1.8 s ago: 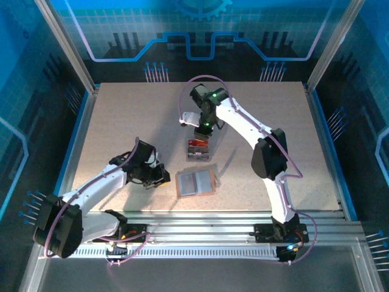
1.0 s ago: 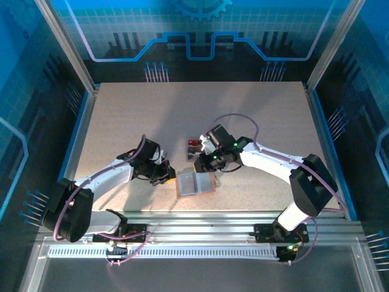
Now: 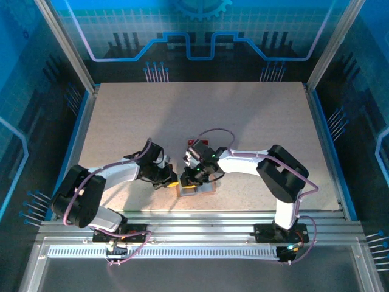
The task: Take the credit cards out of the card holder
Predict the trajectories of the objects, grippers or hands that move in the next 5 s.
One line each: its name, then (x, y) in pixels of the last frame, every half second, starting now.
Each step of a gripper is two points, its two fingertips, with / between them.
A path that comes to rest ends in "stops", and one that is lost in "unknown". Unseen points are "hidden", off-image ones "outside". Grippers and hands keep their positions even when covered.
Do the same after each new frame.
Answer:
robot's right gripper: (183, 186)/(186, 187) (186, 187)/(191, 187) (186, 187)/(190, 186) (183, 187)/(186, 187) (188, 188)/(191, 188) (190, 188)/(194, 188) (192, 187)/(199, 186) (196, 185)/(205, 182) (204, 183)/(212, 180) (210, 181)/(216, 179) (194, 181)/(197, 181)

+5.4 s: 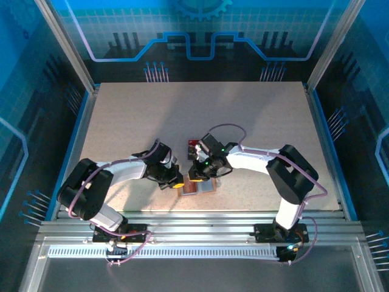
robot's right gripper: (190, 180)/(193, 180) (190, 181)/(194, 181) (191, 183)/(195, 183) (188, 181)/(192, 182) (188, 182)/(192, 182) (188, 182)/(192, 182) (192, 184)/(195, 185) (192, 180)/(195, 181) (192, 182)/(196, 183) (194, 183)/(198, 183) (197, 182)/(201, 182)

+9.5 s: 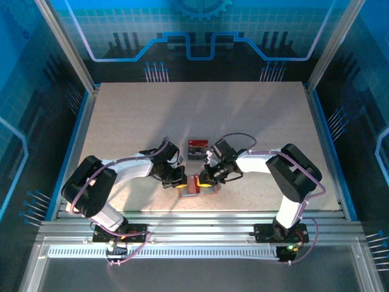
red credit card: (193, 184) (198, 183) (203, 181) (204, 179) (202, 179) (203, 177) (205, 172) (206, 161) (206, 148) (201, 141) (199, 139)
robot's left gripper: (186, 185)/(186, 185) (186, 185)/(186, 185) (186, 185)/(186, 185) (186, 185)/(186, 185) (186, 185)/(186, 185) (186, 185)/(186, 185) (184, 184)/(184, 184) (186, 180)/(186, 180) (177, 177)/(178, 176) (168, 178)/(170, 178) (167, 178)/(168, 177)
robot's right gripper: (199, 185)/(200, 185) (204, 181)/(204, 181) (209, 182)/(209, 182) (207, 179)/(208, 179) (206, 180)/(207, 180) (206, 180)/(206, 180) (209, 172)/(209, 172) (210, 160)/(210, 160) (211, 148)/(211, 148) (206, 140)/(206, 140) (203, 136)/(203, 136)

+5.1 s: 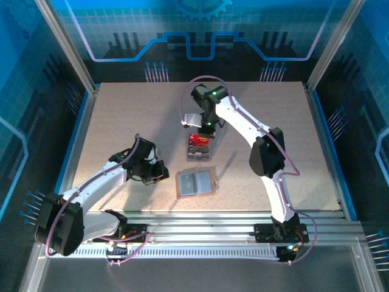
robot's left gripper: (167, 178)/(168, 177) (166, 179)/(167, 178) (165, 178)/(166, 177) (169, 176)/(170, 176) (177, 179)/(177, 179) (178, 179)/(178, 178) (174, 178)/(174, 178) (175, 178)/(175, 178) (178, 180)/(178, 180) (182, 184)/(182, 184) (183, 184)/(183, 184)
robot's right gripper: (203, 137)/(203, 137) (203, 140)/(203, 140) (201, 139)/(201, 137) (203, 140)/(205, 135) (198, 176)/(201, 175) (186, 182)/(189, 182) (182, 186)/(186, 186) (184, 189)/(188, 188) (190, 189)/(192, 188) stops

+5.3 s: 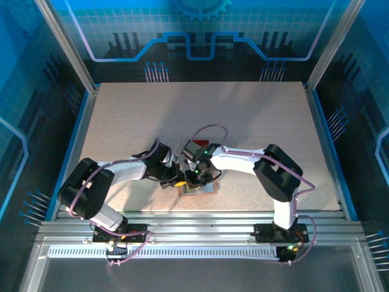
robot's right gripper: (192, 188)/(194, 187) (195, 188)/(200, 186) (197, 188)/(205, 185) (190, 188)/(190, 188) (189, 192)/(191, 192) (190, 188)/(198, 186) (193, 187)/(201, 184) (196, 187)/(198, 187) (189, 181)/(190, 181) (193, 180)/(195, 180) (195, 180)/(197, 180)

